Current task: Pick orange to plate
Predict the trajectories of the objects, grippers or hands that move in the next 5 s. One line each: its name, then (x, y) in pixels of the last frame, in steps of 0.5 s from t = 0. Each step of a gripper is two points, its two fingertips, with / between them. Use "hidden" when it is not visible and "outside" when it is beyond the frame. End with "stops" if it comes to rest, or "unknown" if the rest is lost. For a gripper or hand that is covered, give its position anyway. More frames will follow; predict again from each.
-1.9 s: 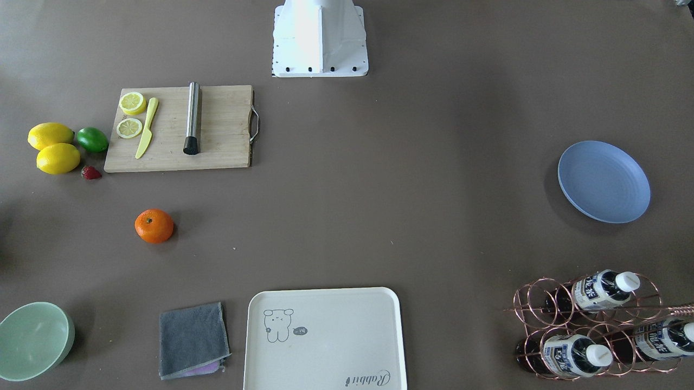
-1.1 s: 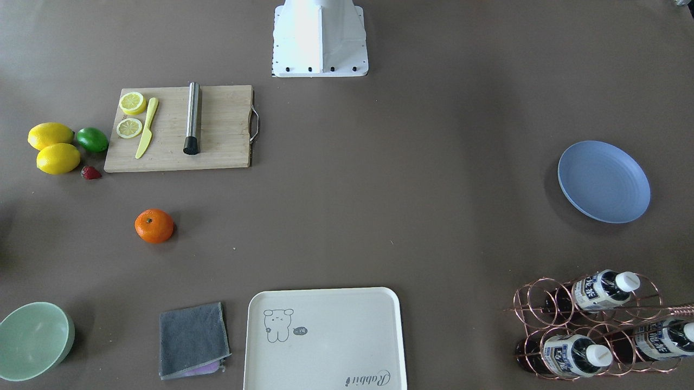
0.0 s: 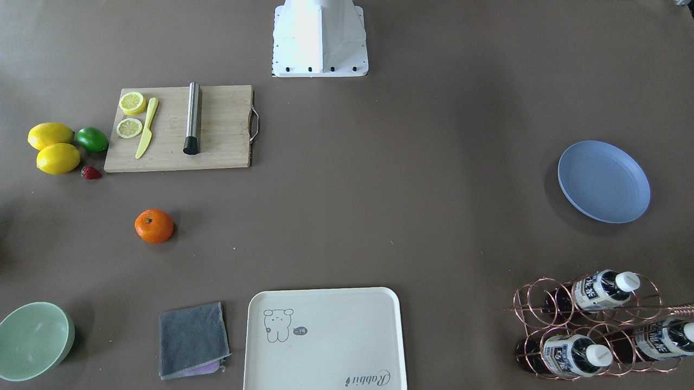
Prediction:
blue plate: (604, 182) (604, 182) (604, 182) (604, 182) (604, 182) (604, 182) (604, 182) (600, 175) (595, 166) (588, 169) (572, 171)
robot's left gripper: outside outside outside outside outside/(685, 142) (674, 160)/(641, 152) (654, 165)/(622, 157) (647, 172)/(616, 164) (631, 173)/(622, 171) (627, 174)/(623, 174) (622, 171)/(621, 170)

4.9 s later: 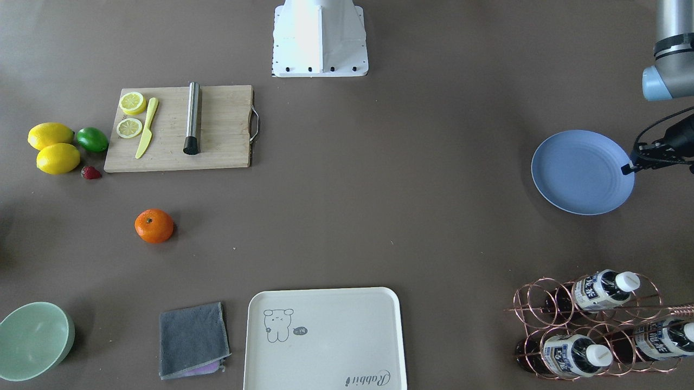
blue plate: (582, 172) (544, 167) (502, 163) (412, 165) (331, 165) (322, 170) (314, 175) stops
robot's left gripper: (624, 172)/(623, 172) (611, 167)/(609, 167) (547, 159)/(546, 159) (451, 163)/(450, 162) (372, 153)/(370, 153) (354, 157)/(352, 157) (360, 163)/(355, 163) (378, 166)/(349, 168) (385, 168)/(352, 171) stops
robot's right gripper: outside outside outside outside (27, 186)/outside (74, 197)/(26, 204) (92, 203)/(45, 209) (131, 214)/(84, 217) (166, 225)/(123, 229) (173, 225)/(132, 228) (172, 228)/(140, 230)

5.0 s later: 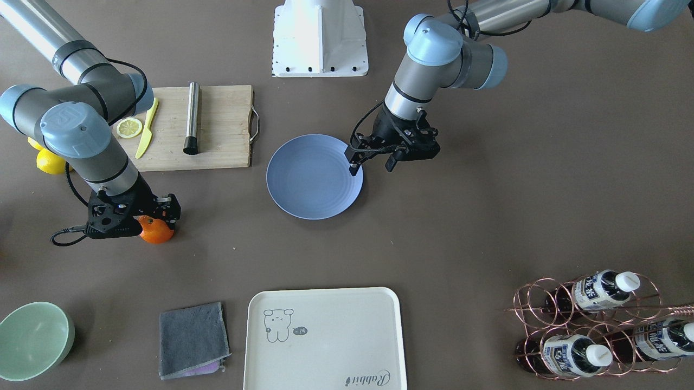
orange: (155, 226) (210, 212) (264, 194) (297, 177) (317, 168) (314, 169) stops
robot's left gripper: (386, 169)/(353, 173) (415, 179)/(380, 179) (492, 181)/(455, 182) (543, 176)/(508, 179) (541, 169)/(506, 171) (537, 168)/(503, 170) (566, 161)/(529, 158) (684, 156)/(638, 151) outside outside outside
robot's right gripper: (172, 228)/(140, 230) (210, 222)/(177, 226) (284, 191)/(252, 197) (328, 166)/(299, 173) (331, 167)/(303, 173) (327, 170)/(290, 177) (296, 147)/(252, 152) (135, 171)/(81, 177) outside outside outside

